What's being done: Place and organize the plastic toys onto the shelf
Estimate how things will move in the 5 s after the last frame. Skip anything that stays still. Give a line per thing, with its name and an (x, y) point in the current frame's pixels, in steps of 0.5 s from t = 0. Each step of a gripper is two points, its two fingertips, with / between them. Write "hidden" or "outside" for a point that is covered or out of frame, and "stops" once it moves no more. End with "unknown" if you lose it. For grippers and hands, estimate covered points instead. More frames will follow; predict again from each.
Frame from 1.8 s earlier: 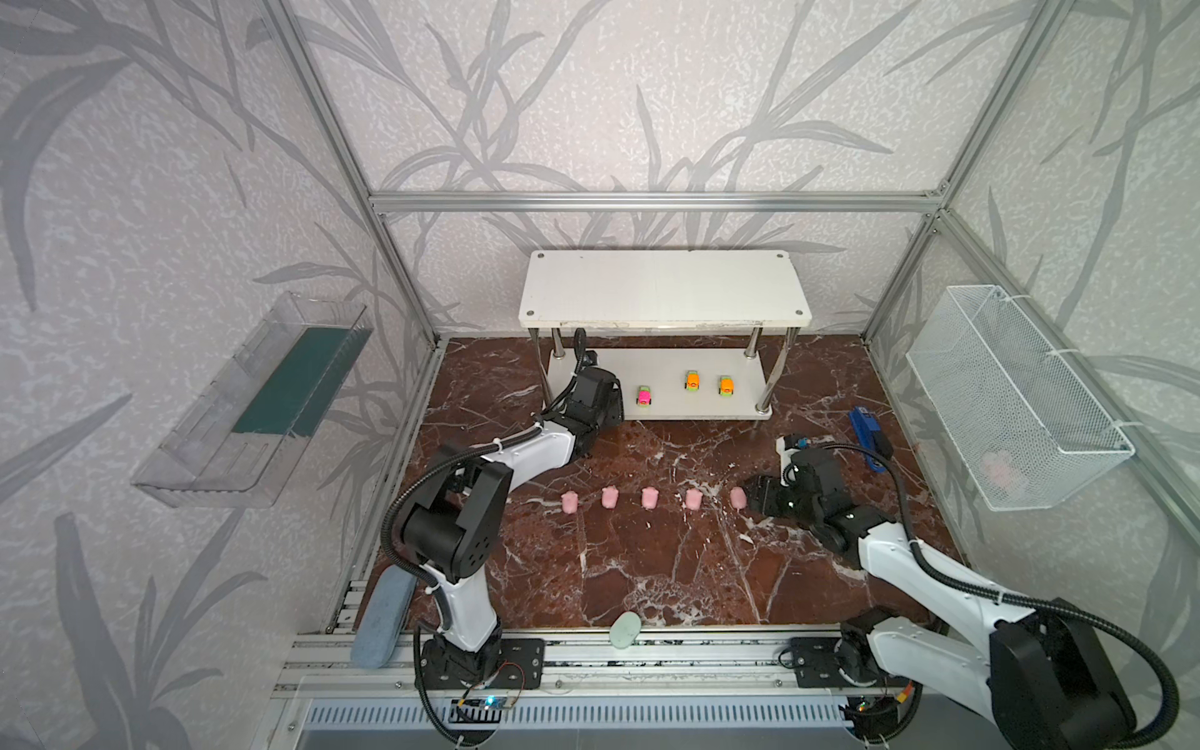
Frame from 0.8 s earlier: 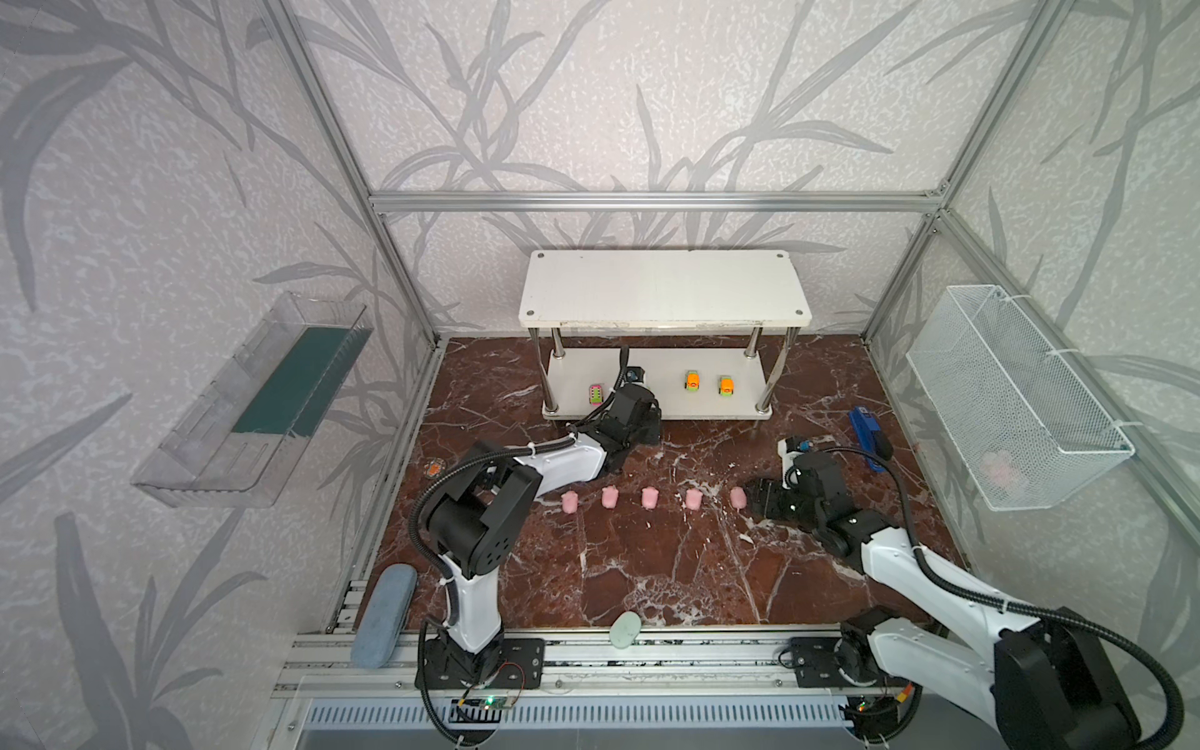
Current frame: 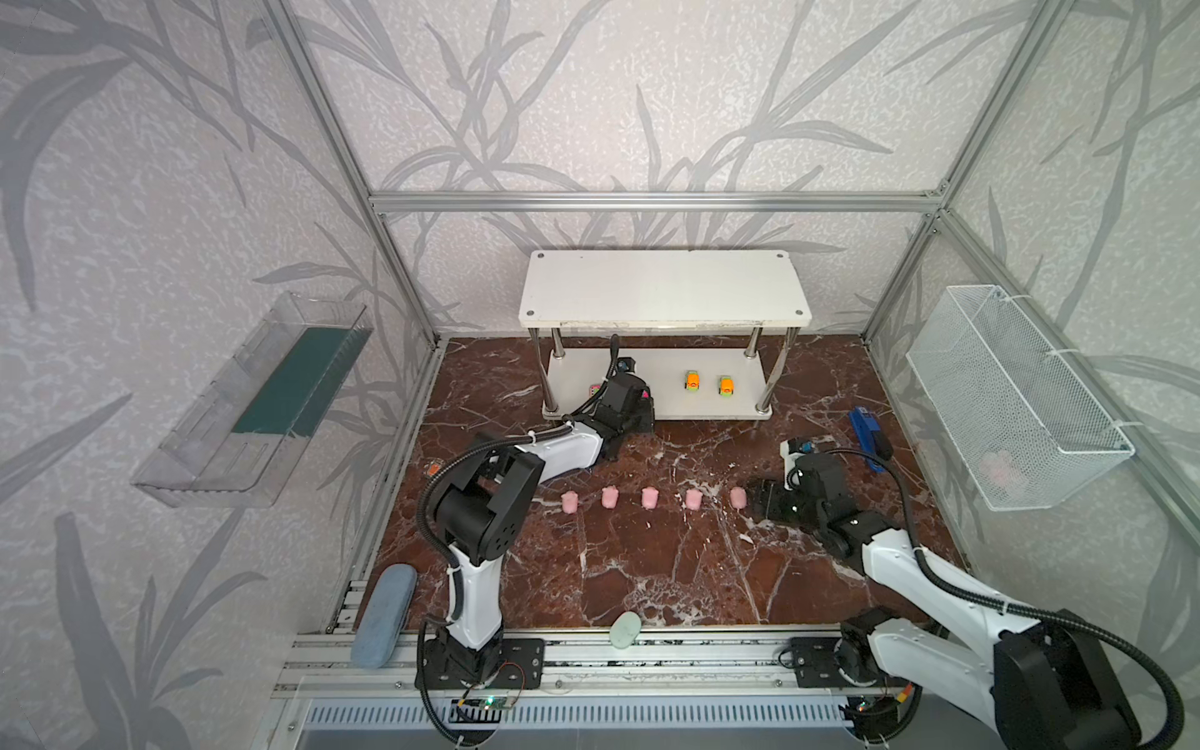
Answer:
pink toy pig: (737, 497) (737, 497) (737, 497) (737, 497) hidden hidden hidden (773, 433) (771, 354) hidden hidden
robot's left gripper: (643, 405)/(643, 405) (647, 402)/(647, 402) (641, 400)/(644, 400) (609, 410)/(638, 411) (571, 433)/(601, 433) (568, 435)/(600, 435) (568, 437)/(600, 437) (568, 440)/(599, 441) (569, 449)/(599, 450) (573, 457)/(602, 457) (578, 457)/(607, 458)
robot's right gripper: (746, 488)/(775, 492) (747, 487)/(776, 492) (746, 487)/(774, 492) (730, 512)/(761, 511) (727, 503)/(755, 503) (729, 501)/(750, 501) (732, 497)/(745, 497) (748, 482)/(760, 482) (775, 352)/(789, 351) (742, 277)/(754, 277) (752, 285)/(764, 285)

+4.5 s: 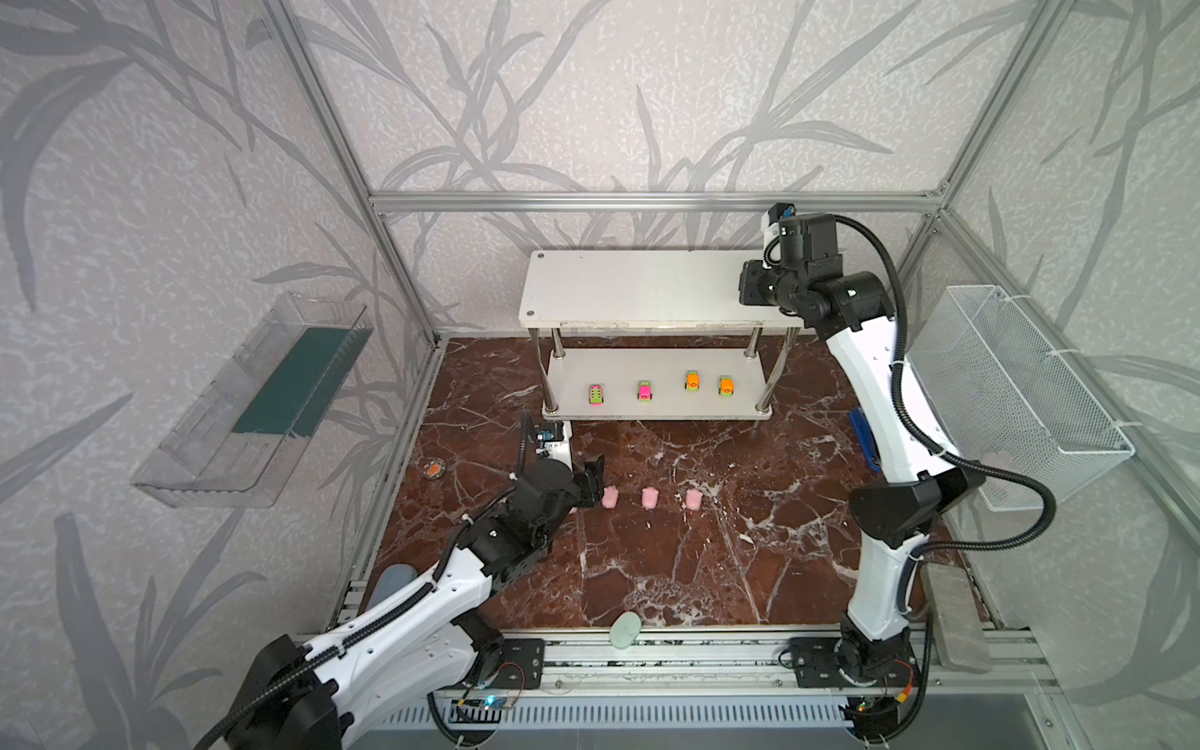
robot's right gripper: (743, 276)/(755, 276) (752, 286)/(764, 287) (754, 286)/(769, 287) (754, 286)/(777, 287) (759, 274)/(790, 276) (769, 371)/(802, 367) (718, 496)/(748, 490) (684, 516)/(714, 512) (679, 511)/(708, 508) (679, 505)/(704, 504) (680, 500)/(700, 500)

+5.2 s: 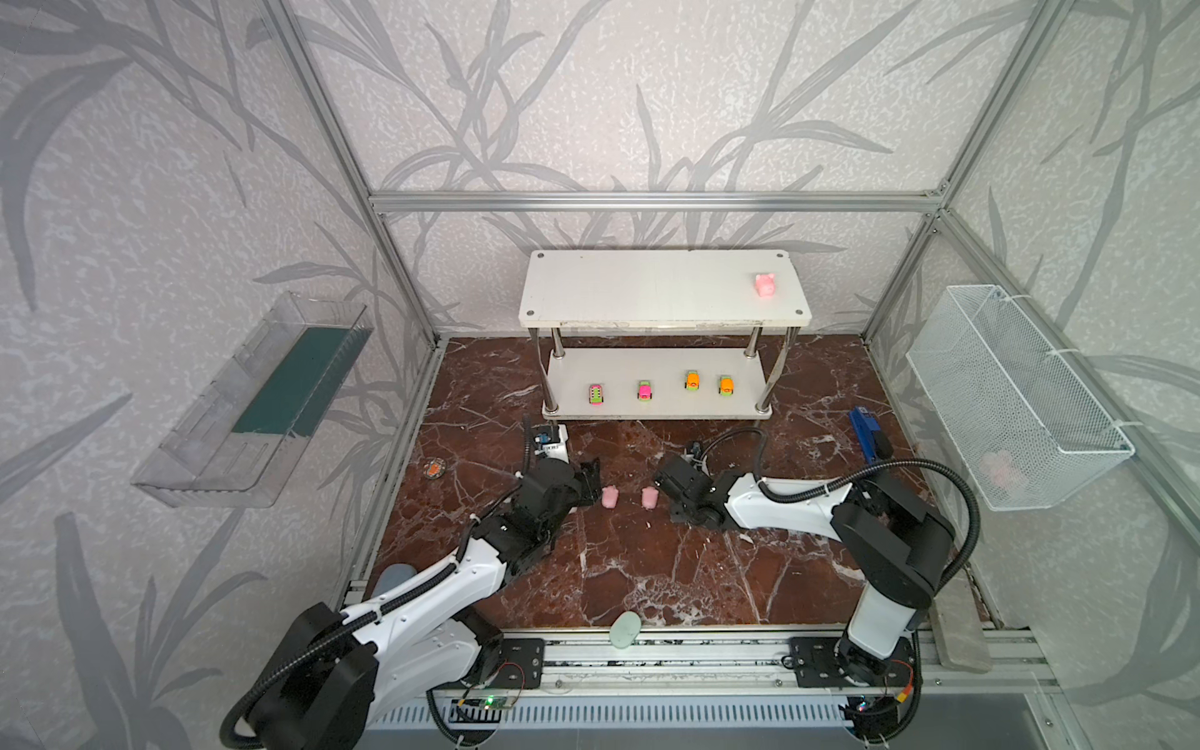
robot's left gripper: (572, 463)/(598, 460) (572, 464)/(598, 461) (571, 464)/(597, 461) (571, 464)/(597, 461) (570, 464)/(596, 460) (571, 465)/(597, 462) (570, 466)/(596, 462) (569, 465)/(594, 461) (566, 466)/(591, 462) (554, 487)/(582, 482) (548, 490)/(576, 483)
robot's right gripper: (683, 499)/(698, 499) (703, 494)/(714, 494) (722, 373)/(737, 371) (715, 279)/(729, 278) (714, 292)/(728, 292) (714, 292)/(730, 291) (712, 290)/(735, 289) (711, 278)/(740, 277) (753, 317)/(787, 312) (756, 454)/(784, 448) (675, 515)/(702, 508)

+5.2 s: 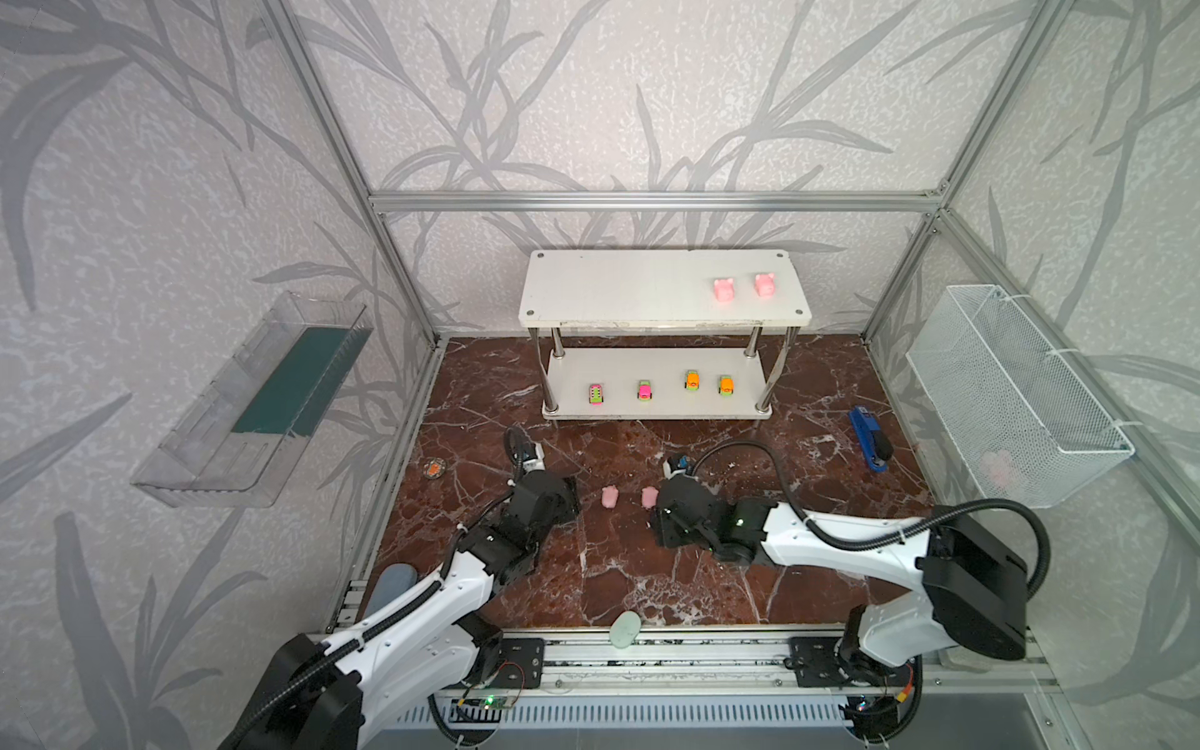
pink toy pig: (649, 497) hidden hidden hidden hidden hidden hidden hidden (688, 304) hidden hidden
robot's right gripper: (650, 519)/(679, 513) (628, 500)/(656, 497) (637, 501)/(663, 498) (640, 501)/(661, 499) (641, 494)/(659, 494) (644, 493)/(657, 492) (656, 485)/(667, 483) (665, 376)/(680, 373) (674, 300)/(688, 298) (673, 283)/(686, 282) (676, 287)/(688, 286)

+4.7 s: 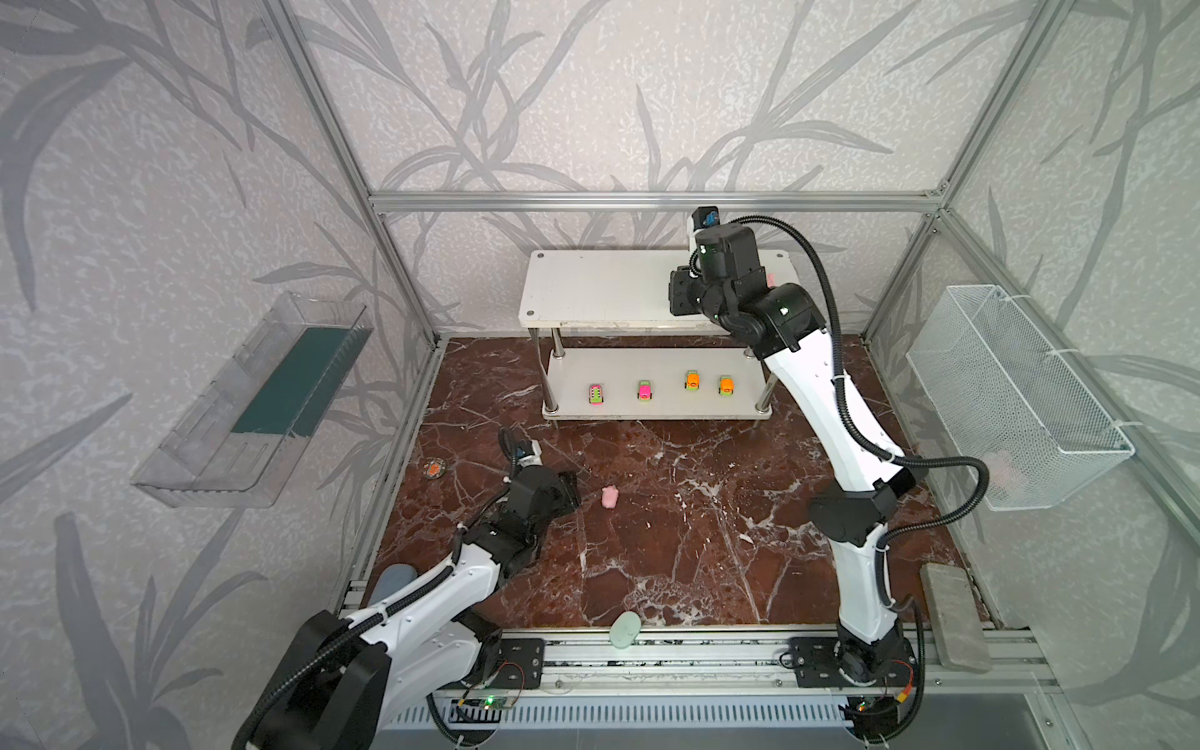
robot's left gripper: (547, 483)/(573, 474) (548, 483)/(574, 474) (548, 483)/(574, 474) (548, 483)/(574, 474) (548, 483)/(574, 474) (547, 482)/(573, 473) (544, 485)/(571, 475) (546, 498)/(573, 490) (554, 501)/(581, 495) (558, 507)/(582, 501) (565, 504)/(580, 501)
robot's right gripper: (676, 277)/(688, 276) (675, 289)/(688, 288) (672, 287)/(684, 286) (668, 289)/(684, 287) (666, 289)/(686, 287) (658, 281)/(683, 279) (698, 246)/(730, 244) (728, 391)/(755, 381) (753, 468)/(778, 462) (743, 473)/(767, 467) (739, 474)/(763, 468)

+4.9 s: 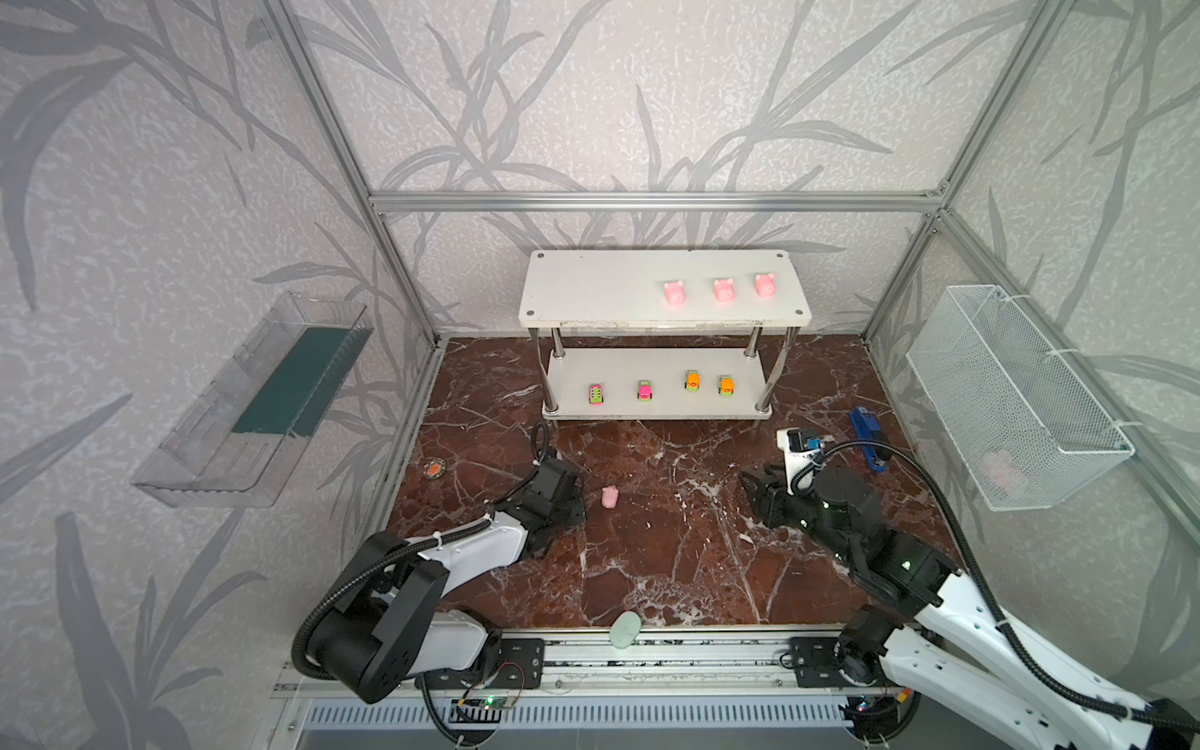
pink toy pig: hidden hidden (566, 371) hidden hidden hidden hidden hidden (628, 287) stops
robot's left gripper: (564, 504)/(580, 501) (565, 504)/(576, 502) (570, 421)/(583, 419) (584, 310)/(599, 309) (625, 288)/(639, 289) (624, 294)/(640, 294) (626, 288)/(642, 288) (618, 286)/(649, 286) (580, 273)/(617, 273) (545, 423)/(579, 424) (577, 485)/(608, 487)
robot's right gripper: (740, 474)/(764, 468) (738, 475)/(762, 469) (729, 486)/(753, 480) (715, 492)/(738, 487) (708, 498)/(729, 493) (705, 500)/(726, 495) (703, 501)/(724, 496) (702, 502)/(723, 497) stops

